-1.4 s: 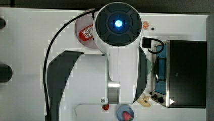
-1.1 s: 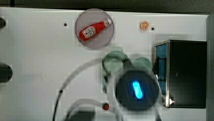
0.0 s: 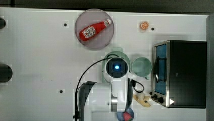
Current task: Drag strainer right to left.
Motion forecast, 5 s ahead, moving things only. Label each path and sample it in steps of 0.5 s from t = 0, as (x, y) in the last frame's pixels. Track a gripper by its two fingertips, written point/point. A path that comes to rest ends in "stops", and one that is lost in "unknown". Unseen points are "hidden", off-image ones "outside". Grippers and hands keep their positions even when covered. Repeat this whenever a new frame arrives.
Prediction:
green oval strainer: (116, 72) (116, 72) (114, 71) (106, 73) (100, 73) (86, 74) (73, 74) (62, 73) (52, 73) (46, 74) (44, 75)
gripper: (116, 90)/(110, 75) (111, 82)/(108, 68) (104, 78)/(102, 65) (101, 83)/(99, 70) (92, 80)/(92, 66) (77, 83)/(76, 70) (63, 80)/(63, 66) (54, 79)/(54, 65) (48, 77)/(49, 64) (38, 79)/(39, 65) (39, 81)/(38, 68)

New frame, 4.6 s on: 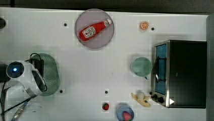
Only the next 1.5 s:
gripper: (37, 80)/(38, 67) (43, 81)/(40, 67) (74, 57)/(65, 38) (162, 69)/(153, 46)

